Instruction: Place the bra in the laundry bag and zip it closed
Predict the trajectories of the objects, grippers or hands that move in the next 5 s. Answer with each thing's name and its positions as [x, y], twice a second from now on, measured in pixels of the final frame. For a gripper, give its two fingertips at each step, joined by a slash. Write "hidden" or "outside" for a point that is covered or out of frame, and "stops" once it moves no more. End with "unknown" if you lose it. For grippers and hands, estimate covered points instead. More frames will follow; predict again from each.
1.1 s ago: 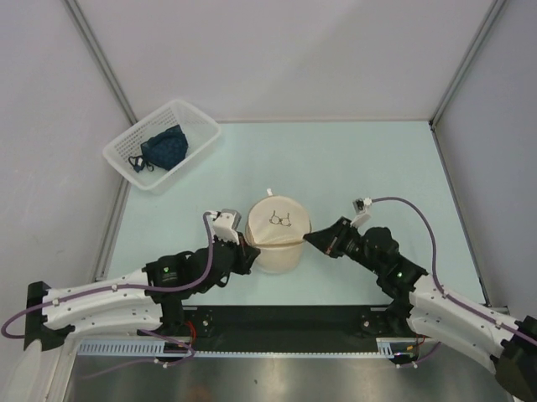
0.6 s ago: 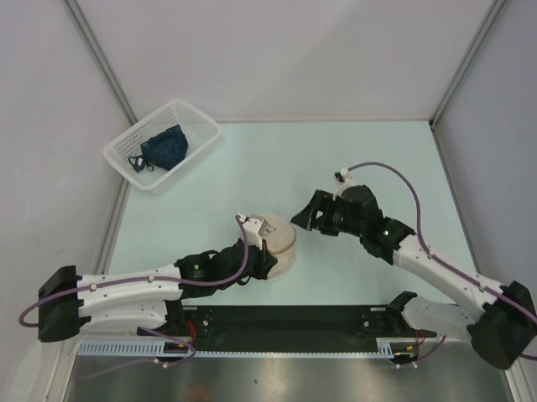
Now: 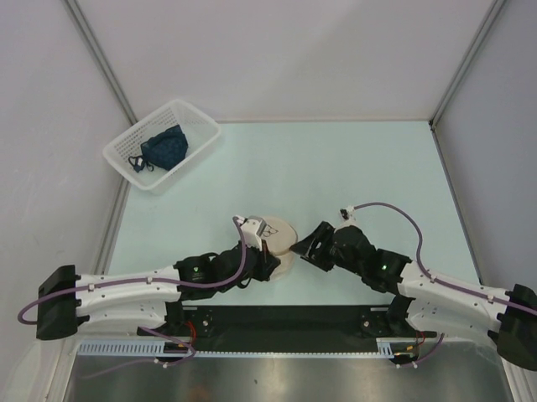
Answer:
round beige laundry bag: [273, 248] [270, 244] [272, 238] [274, 242] [278, 249] [282, 250] [284, 242] [283, 238] [283, 231] [295, 233] [293, 237]
robot's left gripper: [279, 260]/[279, 260] [281, 263]/[281, 263] [255, 252]/[255, 252] [265, 255]/[265, 255] [284, 257]/[284, 257] [290, 262]/[290, 262] [270, 252]/[270, 252] [261, 250]/[261, 250] [261, 249]/[261, 249] [232, 231]/[254, 235] [240, 243]/[261, 240]
robot's right gripper: [291, 248]/[301, 255] [286, 246]/[288, 247] [301, 234]/[301, 234] [292, 218]/[303, 223] [302, 249]/[312, 259] [297, 246]/[299, 249] [308, 235]/[308, 235] [307, 234]/[307, 234] [306, 228]/[306, 228] [310, 227]/[310, 227] [307, 231]/[307, 231]

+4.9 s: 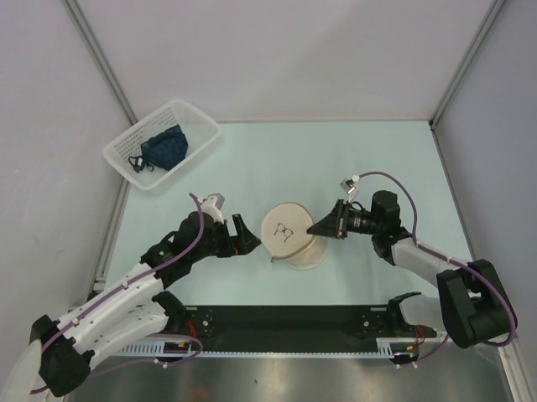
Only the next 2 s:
round beige laundry bag: [294, 236] [290, 240] [283, 240] [279, 241] [277, 242]
robot's left gripper: [236, 243]/[259, 240] [265, 239]/[275, 238] [269, 239]/[269, 239] [245, 228]/[262, 227] [237, 247]/[246, 249]
robot's right gripper: [308, 230]/[308, 230] [308, 235]/[308, 235] [305, 229]/[305, 229] [304, 214]/[322, 220] [320, 244]/[341, 248]

